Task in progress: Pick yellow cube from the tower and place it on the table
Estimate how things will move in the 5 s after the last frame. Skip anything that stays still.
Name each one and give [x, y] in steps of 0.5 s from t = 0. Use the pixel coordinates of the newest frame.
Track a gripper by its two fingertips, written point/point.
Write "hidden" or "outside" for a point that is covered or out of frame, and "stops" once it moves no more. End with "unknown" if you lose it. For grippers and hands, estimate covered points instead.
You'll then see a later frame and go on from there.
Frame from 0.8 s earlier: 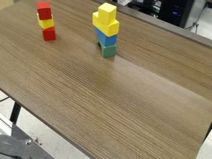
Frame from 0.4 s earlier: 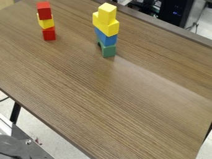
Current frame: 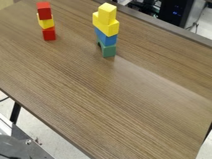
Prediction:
yellow cube: [107, 14] [107, 14] [107, 14] [107, 14] [108, 14] [112, 12] [132, 5] [152, 34] [149, 56] [148, 65] [148, 66]
black robot gripper: outside outside outside [101, 6]/[119, 16] [103, 7]/[118, 15] [107, 5]/[120, 13] [128, 0]/[141, 5] [149, 27]/[160, 36] [147, 48]/[157, 59] [144, 57]/[155, 71] [141, 39]/[157, 56]

